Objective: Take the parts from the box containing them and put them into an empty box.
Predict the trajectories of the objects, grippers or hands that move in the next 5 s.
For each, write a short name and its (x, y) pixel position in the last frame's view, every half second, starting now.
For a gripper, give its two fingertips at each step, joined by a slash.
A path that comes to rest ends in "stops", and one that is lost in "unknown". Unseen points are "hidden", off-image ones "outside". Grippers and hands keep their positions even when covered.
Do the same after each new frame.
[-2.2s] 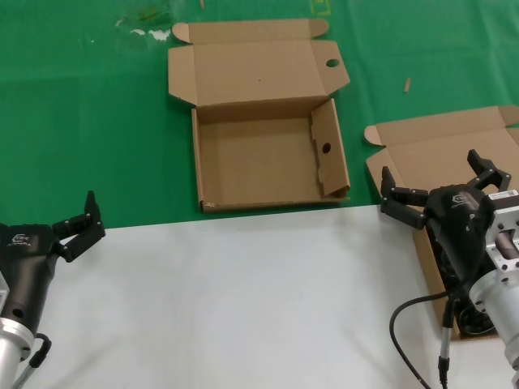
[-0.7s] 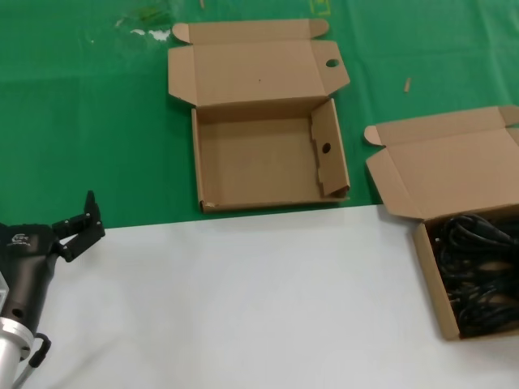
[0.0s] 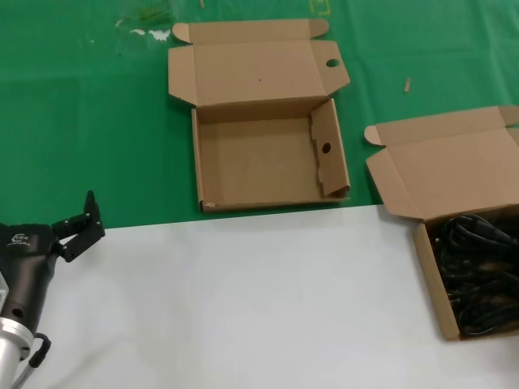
bundled black power cable: (495, 239) (495, 239) (495, 240) (493, 234) (450, 201) (363, 173) (264, 157) (268, 148) (271, 139) (259, 152) (259, 151)
right gripper: outside outside outside outside (420, 188)/(427, 177) (360, 177)/(364, 165) (259, 160)/(258, 146) (262, 152)/(261, 138) (264, 144)/(264, 130) (267, 153)/(263, 122) (272, 169)/(266, 109)

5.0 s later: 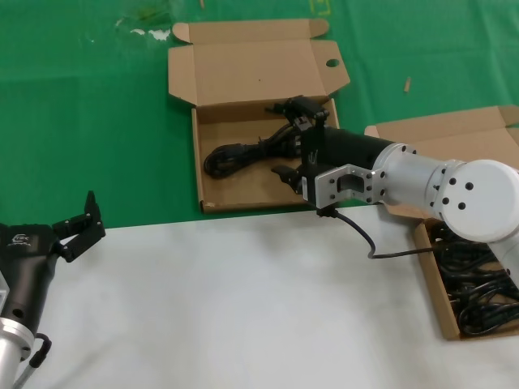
right gripper: (272, 169)/(266, 109) (277, 177)/(270, 102) (276, 179)/(276, 99) (270, 175)/(294, 94) (282, 168)/(331, 96) (310, 163)/(378, 108) (352, 163)/(433, 129) (380, 166)/(466, 147) (384, 167)/(472, 150) stops

